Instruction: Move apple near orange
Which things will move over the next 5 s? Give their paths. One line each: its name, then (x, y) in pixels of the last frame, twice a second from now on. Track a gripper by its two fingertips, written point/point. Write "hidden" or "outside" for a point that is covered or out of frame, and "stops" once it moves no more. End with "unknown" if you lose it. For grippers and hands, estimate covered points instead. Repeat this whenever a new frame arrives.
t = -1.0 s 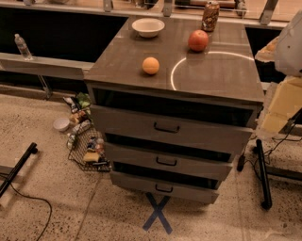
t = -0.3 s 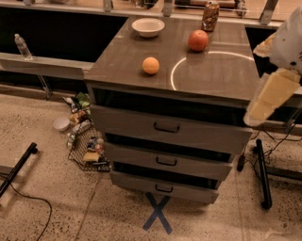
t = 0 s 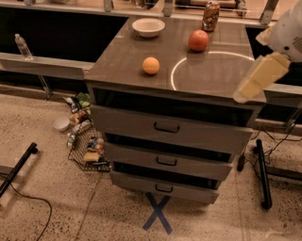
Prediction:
robot gripper: (237, 99)/(257, 39) (229, 83)/(259, 39) (218, 75)/(255, 45) (215, 68)/(254, 41) (210, 68)/(248, 42) (199, 64)/(234, 42) (188, 59)/(223, 40) (186, 54)/(220, 35) (183, 49)/(215, 32) (180, 49)/(210, 33) (183, 45)/(205, 32)

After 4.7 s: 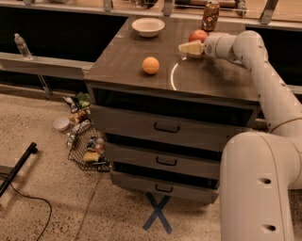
red apple: (198, 41) (197, 38) (199, 39) (196, 44) (183, 56) (171, 68) (166, 69) (165, 66) stops
orange: (151, 66) (151, 66) (151, 66) (151, 66) (151, 66) (151, 66) (151, 64) (152, 60) stops
robot gripper: (180, 48)/(208, 33) (185, 43)/(203, 31) (189, 44)/(203, 31) (186, 50)/(201, 35) (175, 62)/(189, 47) (163, 75)/(176, 59) (158, 77)/(172, 61) (155, 74)/(171, 59) (158, 74)/(179, 55) (168, 72)/(197, 48) (191, 64)/(226, 40)

